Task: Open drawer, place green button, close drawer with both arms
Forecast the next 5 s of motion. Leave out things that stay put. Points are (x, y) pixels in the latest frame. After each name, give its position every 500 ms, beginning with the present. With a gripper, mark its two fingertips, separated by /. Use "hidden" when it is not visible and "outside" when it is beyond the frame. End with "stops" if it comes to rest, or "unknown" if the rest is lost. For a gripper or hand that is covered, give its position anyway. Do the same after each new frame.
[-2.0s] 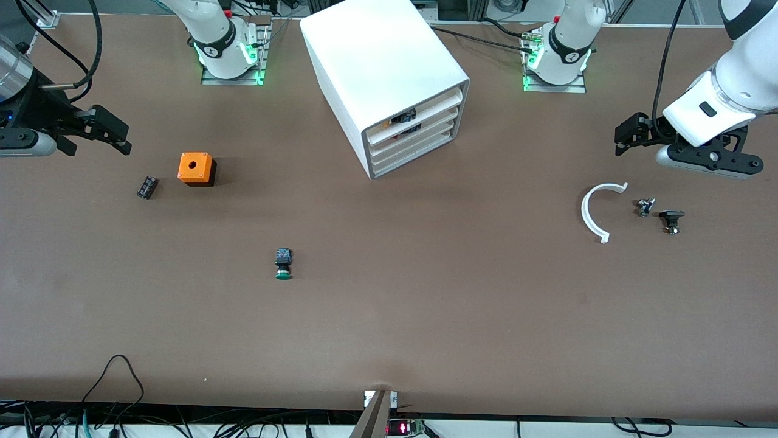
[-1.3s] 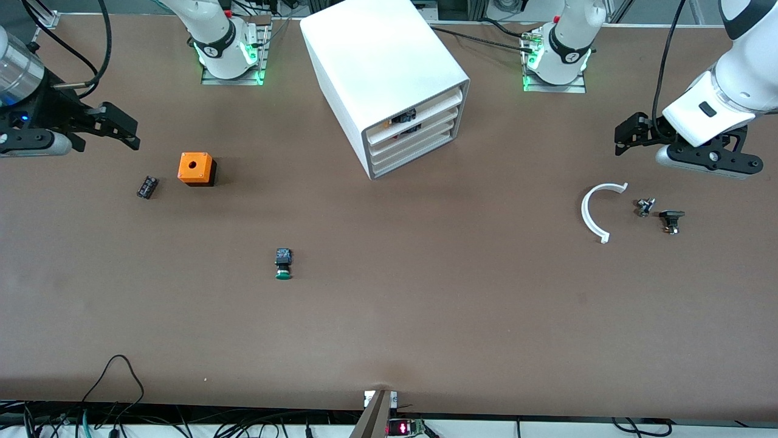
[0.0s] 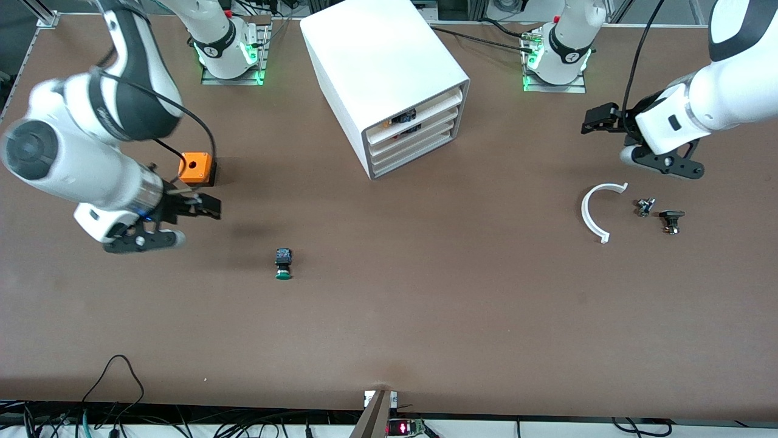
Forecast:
green push button: (283, 264) (283, 264) (283, 264) (283, 264) (283, 264) (283, 264) (280, 269) (272, 273) (264, 275) (302, 253) (352, 225)
white drawer: (399, 131) (399, 131) (399, 131) (399, 131) (399, 131) (399, 131) (399, 131) (399, 131) (406, 140) (414, 149) (422, 158)
robot's left gripper: (582, 129)/(621, 141) (546, 129)/(571, 150) (514, 145)/(523, 171) (489, 154)/(489, 175) (465, 151)/(462, 168) (441, 139)/(441, 152) (428, 132)/(429, 142) (424, 129)/(424, 131) (433, 142)/(433, 144) (459, 175)/(459, 176) (462, 177)/(463, 182)
robot's right gripper: (178, 221)/(218, 217) (218, 242)/(255, 238) (244, 252)/(278, 248) (259, 258)/(291, 257) (267, 256)/(296, 256) (277, 257)/(290, 257) (275, 262)/(289, 262) (268, 260)/(282, 261) (259, 259)/(275, 263) (284, 241)/(300, 246) (345, 209)/(359, 218)

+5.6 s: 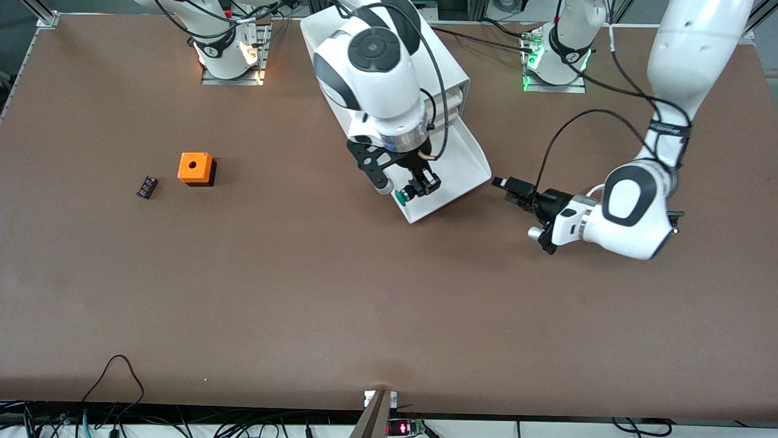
green push button: (411, 192) (424, 191) (436, 191) (439, 190) (439, 190) (439, 190) (439, 190) (438, 189) (427, 179) (413, 156) hidden
white drawer: (430, 169) (430, 169) (430, 169) (430, 169) (430, 169) (430, 169) (430, 169) (430, 168) (421, 159) (406, 139) (401, 134)
robot's left gripper: (493, 181)/(504, 195) (545, 176)/(575, 187) (579, 196)/(620, 208) (577, 215)/(621, 223) (567, 227)/(611, 231) (552, 221)/(590, 215) (484, 226)/(514, 216) (452, 212)/(481, 202) (439, 200)/(467, 190) (418, 176)/(446, 168) (408, 159)/(436, 150)
robot's right gripper: (418, 179)/(428, 191) (431, 180)/(438, 192) (442, 182)/(448, 194) (443, 179)/(450, 193) (440, 180)/(451, 209) (380, 206)/(403, 234) (283, 231)/(313, 252) (206, 237)/(239, 246) (135, 218)/(175, 220) (92, 173)/(140, 173) (96, 165)/(145, 164)

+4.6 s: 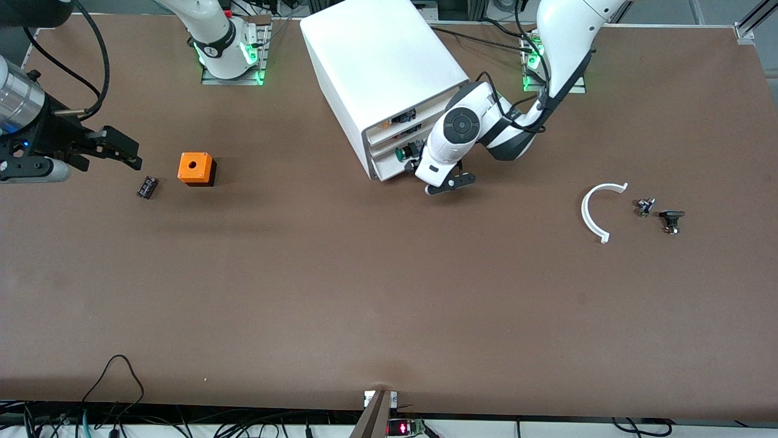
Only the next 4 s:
robot's left gripper: (414, 172)/(443, 164) (407, 158)/(436, 149) (407, 155)/(436, 147) (443, 177)/(477, 174) (494, 185)/(534, 191) (560, 188)/(603, 202) (590, 176)/(637, 190) (619, 178)/(668, 187) (622, 170)/(670, 178)
robot's right gripper: (89, 167)/(138, 166) (97, 165)/(146, 164) (86, 157)/(137, 156) (70, 149)/(122, 150) (68, 150)/(120, 151) stops

